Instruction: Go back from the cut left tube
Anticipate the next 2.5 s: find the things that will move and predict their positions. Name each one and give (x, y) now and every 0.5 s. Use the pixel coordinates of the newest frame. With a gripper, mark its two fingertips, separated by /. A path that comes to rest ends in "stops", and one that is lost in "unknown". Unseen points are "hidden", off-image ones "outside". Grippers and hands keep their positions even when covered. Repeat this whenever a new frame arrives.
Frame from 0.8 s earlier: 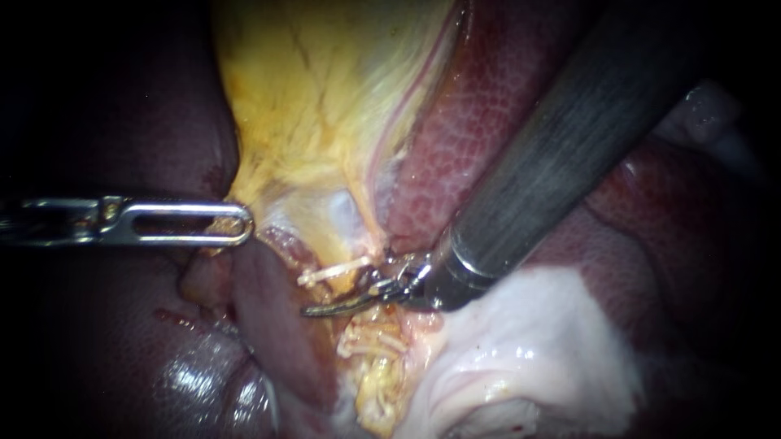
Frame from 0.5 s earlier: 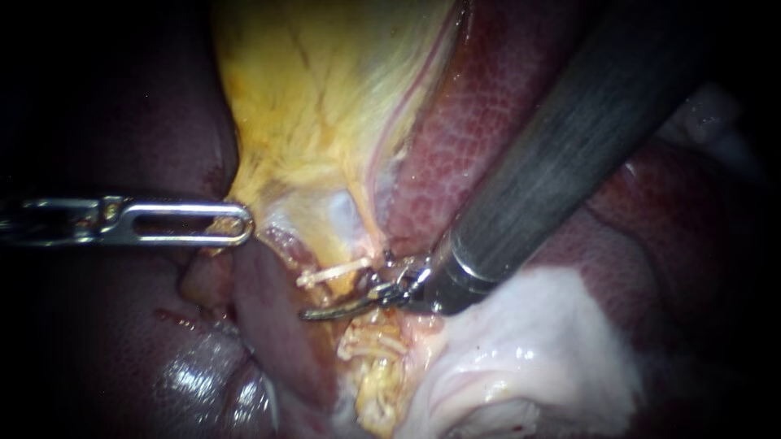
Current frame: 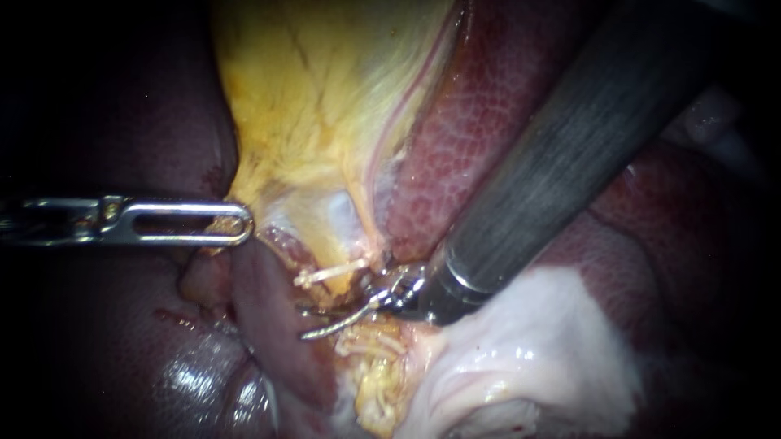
yellow gallbladder: (332, 112) (332, 112) (332, 112) (344, 114) (355, 117) (365, 118)
left gripper: (253, 224)/(249, 219) (251, 222)/(248, 217) (251, 222)/(248, 217) (278, 229)/(275, 224) (305, 237)/(302, 231) (327, 243)/(323, 237)
right gripper: (300, 338)/(299, 312) (334, 362)/(339, 324) (436, 310)/(419, 260) (451, 295)/(435, 242) (467, 279)/(452, 225) (480, 267)/(465, 211)

